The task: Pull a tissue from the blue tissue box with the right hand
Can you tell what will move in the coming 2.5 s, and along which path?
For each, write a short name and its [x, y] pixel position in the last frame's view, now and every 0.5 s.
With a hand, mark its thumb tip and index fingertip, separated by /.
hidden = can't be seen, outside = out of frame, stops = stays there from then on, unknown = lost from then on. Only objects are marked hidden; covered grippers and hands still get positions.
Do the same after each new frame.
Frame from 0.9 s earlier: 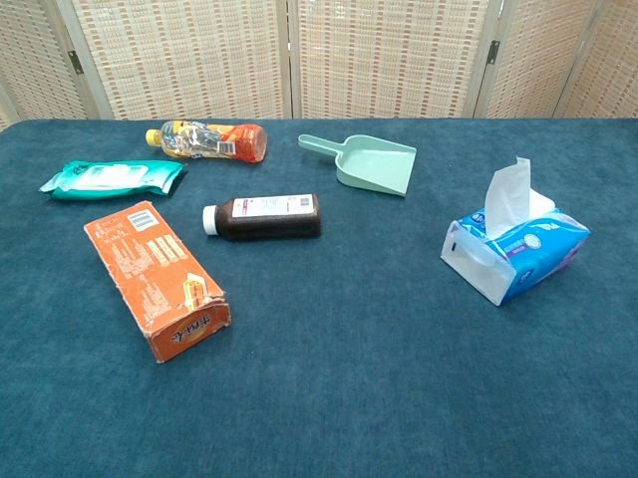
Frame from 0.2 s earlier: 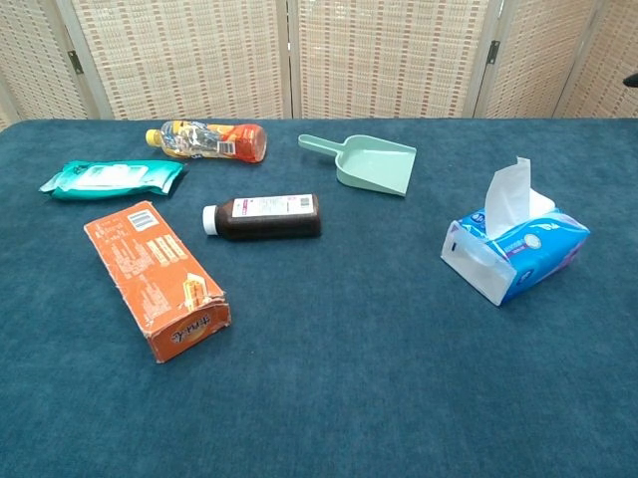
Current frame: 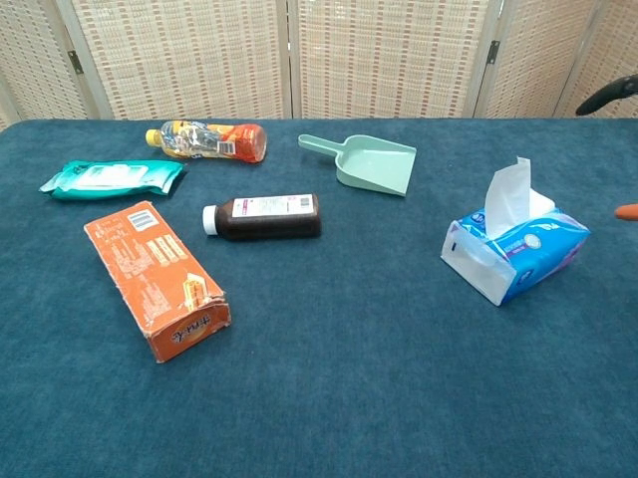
white tissue: [512, 199] [512, 199] [512, 200] [521, 201] [546, 169] [588, 201]
robot hand with orange thumb tip: [616, 212]/[577, 113] [516, 202]/[495, 145] [520, 215]/[510, 169] [526, 202]/[525, 179] [561, 133]/[563, 120] outside

